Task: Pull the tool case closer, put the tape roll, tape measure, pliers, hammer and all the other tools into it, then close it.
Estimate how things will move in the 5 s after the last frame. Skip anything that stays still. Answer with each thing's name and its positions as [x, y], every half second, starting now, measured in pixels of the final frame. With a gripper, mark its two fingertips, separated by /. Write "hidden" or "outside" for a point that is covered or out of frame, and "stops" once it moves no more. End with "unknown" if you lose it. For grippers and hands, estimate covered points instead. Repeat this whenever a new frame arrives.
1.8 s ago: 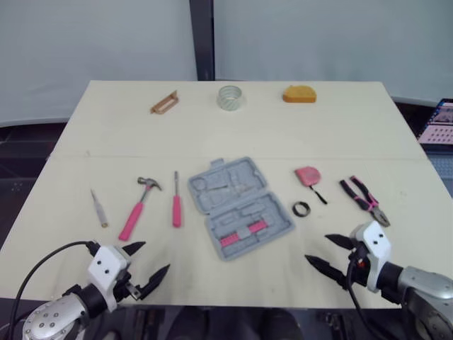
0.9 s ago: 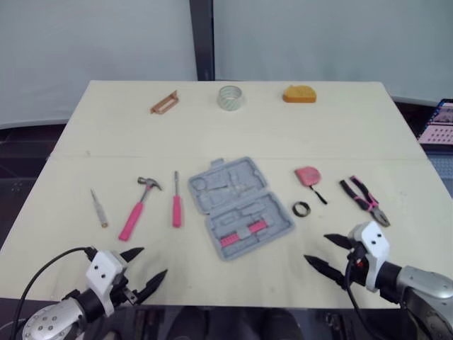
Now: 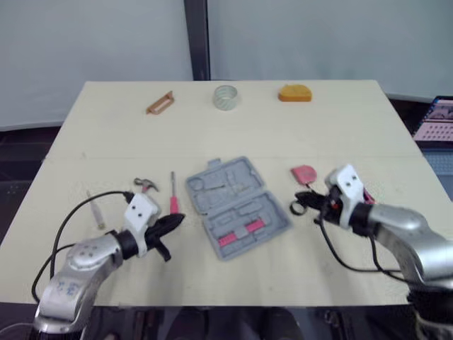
gray plastic tool case: [238, 208] [236, 208] [233, 208] [232, 208] [231, 208] [231, 208] [229, 209] [231, 214] [232, 232] [233, 247] [233, 252]
left gripper: [183, 215]/[185, 216] [190, 209]/[192, 211] [200, 210]/[201, 212] [200, 210]/[202, 212] [197, 215]/[199, 217] [195, 219]/[196, 221] [197, 217]/[197, 220] [198, 218]/[198, 220] [196, 233]/[196, 235] [196, 244]/[196, 246] [197, 246]/[197, 248]
right gripper: [295, 194]/[295, 197] [280, 186]/[279, 188] [270, 190]/[269, 192] [263, 188]/[263, 190] [263, 188]/[262, 190] [261, 188]/[260, 190] [258, 187]/[257, 189] [261, 196]/[260, 198] [262, 217]/[262, 219] [265, 236]/[265, 238] [269, 246]/[269, 248]

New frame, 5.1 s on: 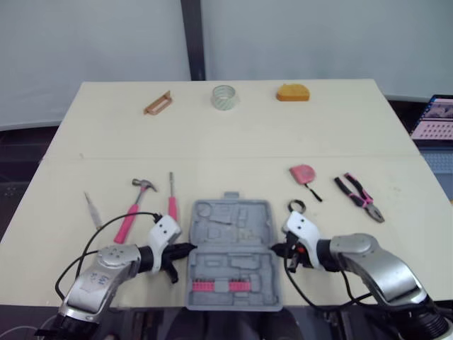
gray plastic tool case: [233, 253] [236, 257] [237, 264] [238, 267] stops
left gripper: [197, 246]/[197, 248] [199, 250]/[199, 252] [200, 255]/[200, 257] [200, 259]/[200, 261] [196, 262]/[196, 265] [195, 264]/[195, 266] [168, 235]/[168, 237] [129, 255]/[139, 277] [154, 243]/[166, 275] [170, 235]/[183, 272] [171, 232]/[187, 266]
right gripper: [270, 247]/[270, 249] [273, 251]/[273, 254] [274, 259]/[274, 261] [277, 263]/[277, 265] [278, 263]/[278, 265] [279, 263]/[279, 265] [303, 249]/[303, 251] [314, 256]/[306, 278] [318, 237]/[307, 263] [313, 219]/[303, 247] [297, 203]/[291, 230]

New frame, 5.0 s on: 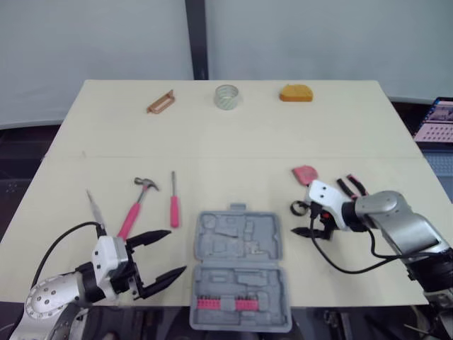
black tape roll: [298, 208] [298, 208] [297, 211] [277, 213] [243, 216] [210, 219] [205, 219] [201, 220] [198, 222] stops
pink tape measure: [305, 175] [305, 175] [304, 174] [303, 174] [301, 174] [299, 174] [295, 172] stops
left gripper: [171, 232]/[187, 266] [173, 232]/[189, 266] [173, 231]/[190, 265] [166, 231]/[183, 264] [153, 231]/[171, 262] [140, 232]/[159, 260] [140, 233]/[159, 261] [140, 234]/[160, 262] [140, 235]/[161, 264] stops
right gripper: [297, 203]/[291, 230] [297, 205]/[290, 231] [294, 208]/[290, 221] [272, 211]/[270, 218] [239, 214]/[237, 221] [205, 216]/[204, 224] [201, 216]/[200, 223] [197, 217]/[196, 225] [193, 220]/[193, 228] stops

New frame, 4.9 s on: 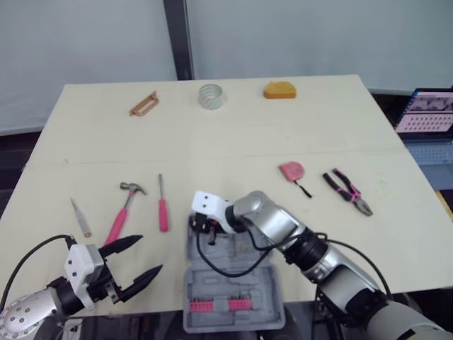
black tape roll: [198, 222] [198, 222] [198, 222] [198, 222] [198, 222] [198, 222] [199, 223] [202, 223] [207, 222] stops
pink tape measure: [292, 171] [292, 171] [292, 171] [292, 171] [292, 171] [292, 171] [294, 171] [297, 172] [301, 174] stops
left gripper: [143, 236]/[163, 265] [144, 236]/[164, 265] [144, 236]/[164, 265] [143, 237]/[163, 266] [144, 236]/[163, 265] [144, 236]/[164, 265] [146, 235]/[166, 264] [149, 234]/[167, 265] [135, 245]/[152, 275] [142, 245]/[157, 278] [154, 237]/[170, 269]
right gripper: [193, 220]/[193, 228] [196, 213]/[192, 227] [198, 208]/[191, 225] [196, 213]/[192, 225] [195, 216]/[192, 226] [195, 216]/[192, 226] [196, 205]/[191, 215] [256, 214]/[250, 225] [305, 241]/[293, 265] [318, 242]/[302, 267] [316, 216]/[298, 236]

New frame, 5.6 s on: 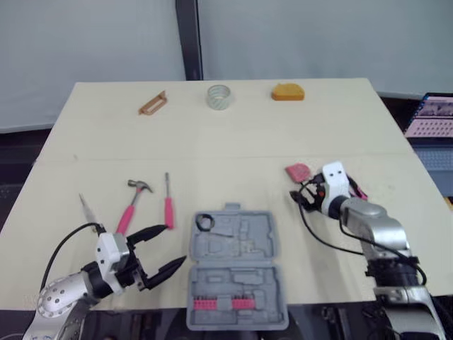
pink tape measure: [299, 173] [300, 179] [301, 185] [302, 191] [307, 231] [307, 255] [306, 261] stops
left gripper: [168, 227]/[187, 256] [172, 224]/[191, 254] [175, 222]/[194, 251] [179, 220]/[198, 249] [185, 228]/[199, 262] [191, 236]/[200, 275] [193, 241]/[201, 281] [191, 243]/[200, 282] [194, 247]/[200, 288] [191, 246]/[197, 288] [187, 245]/[193, 286]
right gripper: [310, 179]/[290, 193] [309, 186]/[294, 197] [308, 193]/[299, 201] [307, 200]/[303, 205] [310, 243]/[305, 247] [310, 268]/[305, 272] [310, 274]/[300, 280] [313, 273]/[294, 286] [327, 266]/[310, 290] [319, 247]/[311, 279] [305, 247]/[302, 280]

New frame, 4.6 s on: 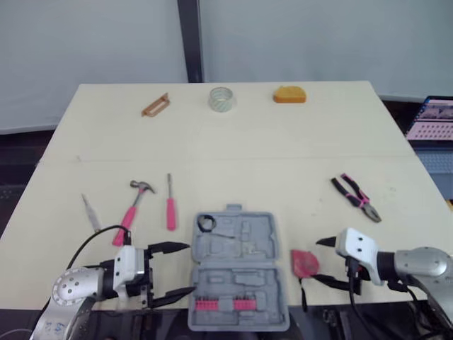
pink tape measure: [305, 263] [306, 264] [306, 262] [308, 258] [310, 241] [281, 221] [261, 222] [258, 222] stops
left gripper: [190, 246]/[196, 288] [186, 245]/[193, 285] [185, 243]/[194, 284] [187, 241]/[195, 282] [185, 236]/[194, 275] [179, 226]/[190, 261] [180, 231]/[190, 267] [180, 234]/[192, 270] [180, 236]/[191, 271] [181, 235]/[193, 271] [184, 235]/[196, 271]
right gripper: [316, 243]/[310, 276] [303, 248]/[300, 281] [301, 246]/[297, 277] [304, 244]/[300, 272] [305, 229]/[303, 255] [278, 209]/[275, 234] [260, 212]/[258, 235] [256, 211]/[253, 234] [254, 212]/[252, 233] [254, 209]/[252, 236] [256, 203]/[254, 229]

